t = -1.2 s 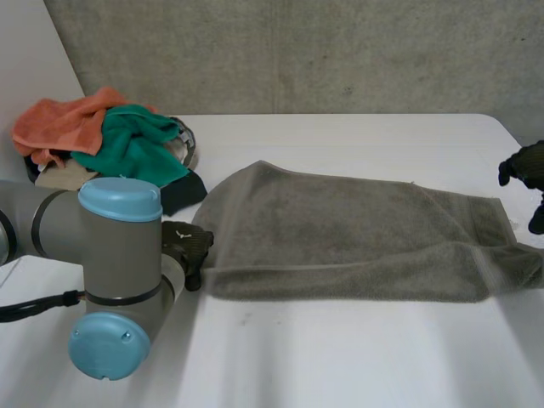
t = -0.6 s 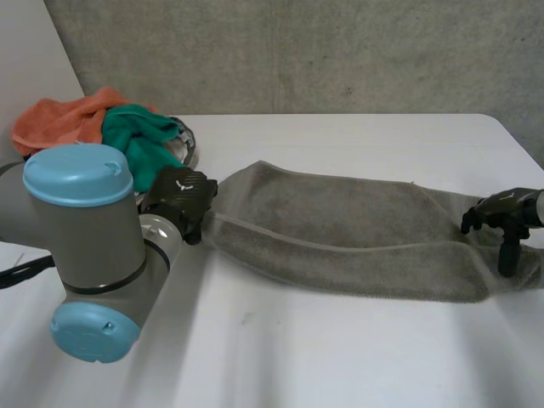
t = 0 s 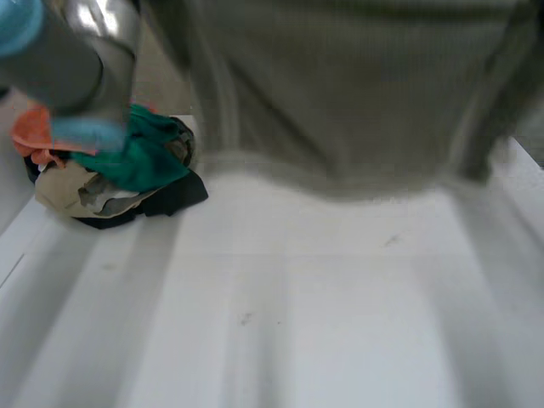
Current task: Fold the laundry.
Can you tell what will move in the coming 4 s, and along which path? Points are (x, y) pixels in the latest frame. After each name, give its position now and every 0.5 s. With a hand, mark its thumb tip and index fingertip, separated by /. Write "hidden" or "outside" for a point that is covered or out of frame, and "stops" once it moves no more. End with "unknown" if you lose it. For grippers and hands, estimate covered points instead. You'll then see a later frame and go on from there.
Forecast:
gray towel: (342, 85) (342, 89) (346, 195) (348, 197) (347, 197) (347, 197) (347, 197) (340, 196) (338, 225)
left robot hand: outside outside (185, 172)/(194, 153) (183, 172)/(191, 153) (179, 178)/(187, 161) (176, 181)/(185, 165) (178, 181)/(186, 164) (176, 209)/(188, 191) (170, 239)/(187, 218)
right robot hand: outside outside (471, 243)/(450, 209) (479, 253)/(456, 218) (471, 264)/(456, 230) (467, 273)/(452, 238) (467, 265)/(453, 233) (489, 255)/(474, 232) (516, 259)/(495, 239)

